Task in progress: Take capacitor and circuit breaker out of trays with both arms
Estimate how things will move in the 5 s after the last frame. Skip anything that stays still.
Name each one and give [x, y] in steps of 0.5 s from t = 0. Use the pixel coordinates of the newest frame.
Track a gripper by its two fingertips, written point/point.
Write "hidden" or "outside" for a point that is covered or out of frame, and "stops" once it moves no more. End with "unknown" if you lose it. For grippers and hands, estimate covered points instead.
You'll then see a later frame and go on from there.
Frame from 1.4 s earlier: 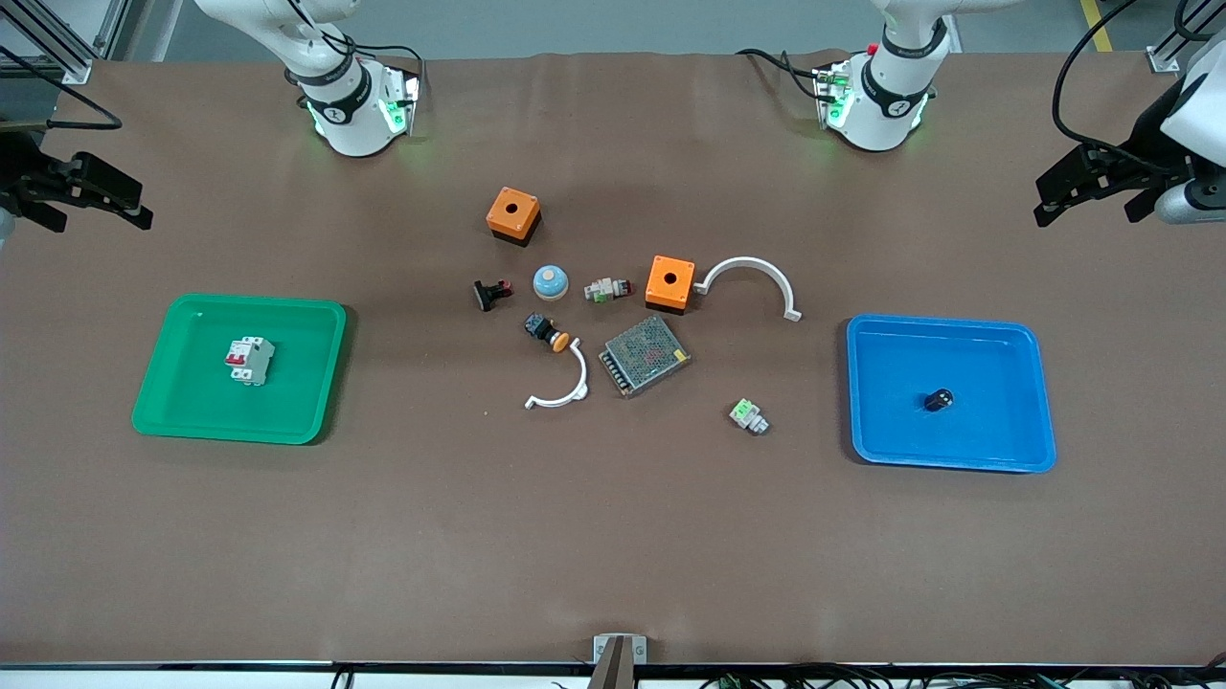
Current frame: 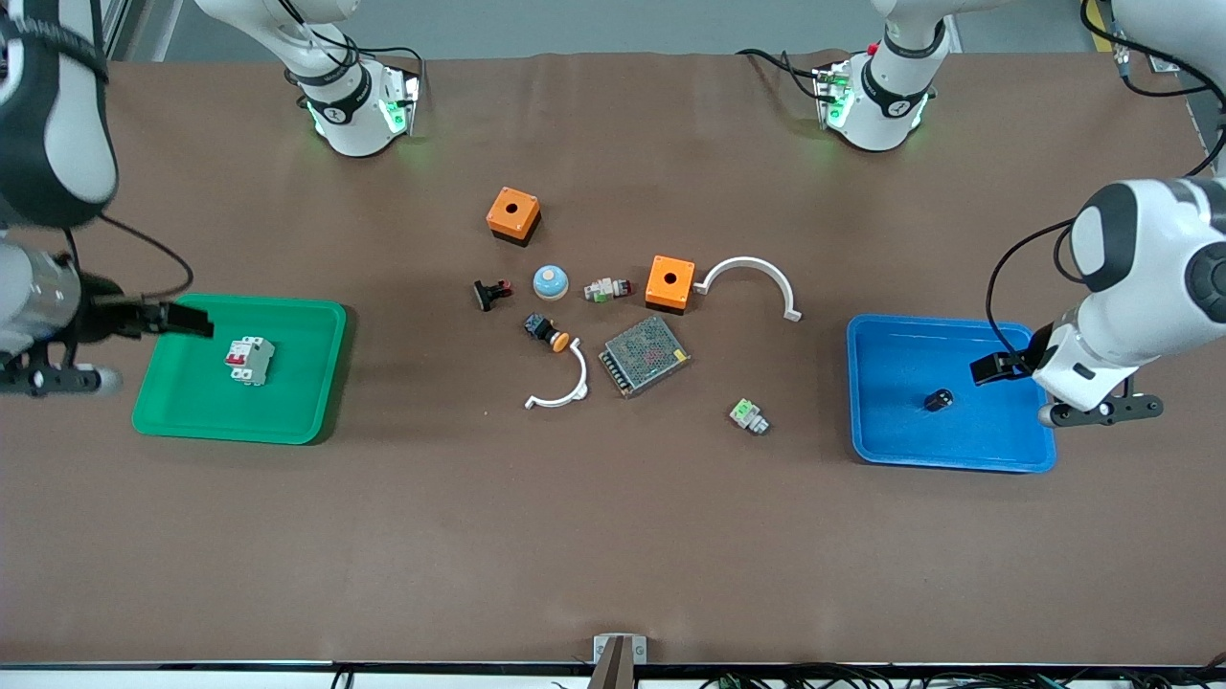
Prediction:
white and red circuit breaker: [249, 360] [249, 360] [249, 360] [249, 360] [253, 360] [298, 359] [401, 361] [452, 371] [483, 377] stops
small black capacitor: [937, 400] [937, 400] [937, 400] [937, 400] [925, 394] [864, 367] [775, 336] [751, 332] [739, 324] stops
robot's left gripper: [978, 380]/[1038, 373] [932, 397]/[979, 389] [920, 401]/[959, 395] [925, 399]/[947, 395] [933, 408]/[951, 405] [858, 366]/[875, 360] [760, 327]/[775, 318] [730, 323]/[749, 310] [778, 375]/[823, 347] [905, 404]/[968, 377] [991, 351]/[1070, 333]
robot's right gripper: [142, 333]/[208, 333] [164, 373]/[219, 379] [216, 360]/[262, 368] [225, 362]/[266, 368] [238, 361]/[257, 363] [270, 363]/[292, 365] [415, 359]/[438, 361] [455, 373]/[475, 376] [475, 377]/[495, 381] [431, 387]/[481, 397] [263, 397]/[323, 399]

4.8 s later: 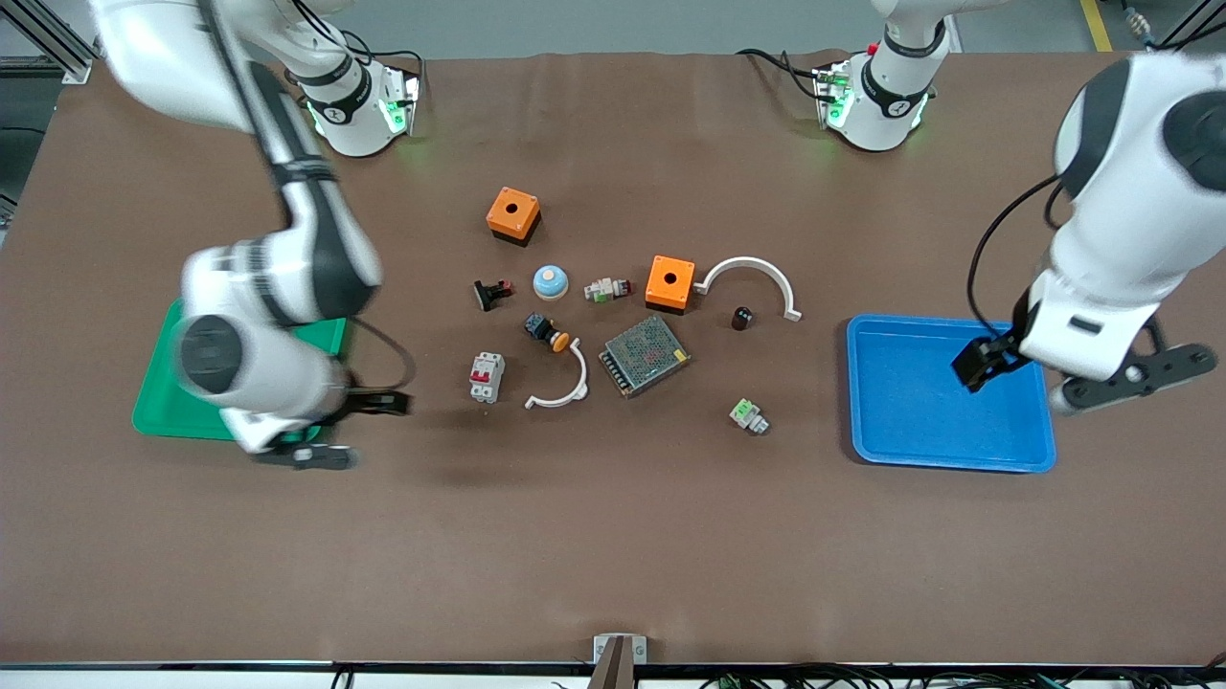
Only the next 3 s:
robot's left gripper: [972, 385]/[1045, 362] [1008, 321]/[1089, 306] [1054, 264]/[1138, 256] [1048, 232]/[1130, 224] [1034, 220]/[1116, 216] [1018, 219]/[1101, 217] [1011, 220]/[1094, 219]
robot's right gripper: [344, 403]/[402, 408] [191, 375]/[252, 378] [141, 370]/[205, 375] [137, 363]/[202, 368] [121, 317]/[190, 321] [119, 251]/[188, 254] [105, 223]/[176, 226]

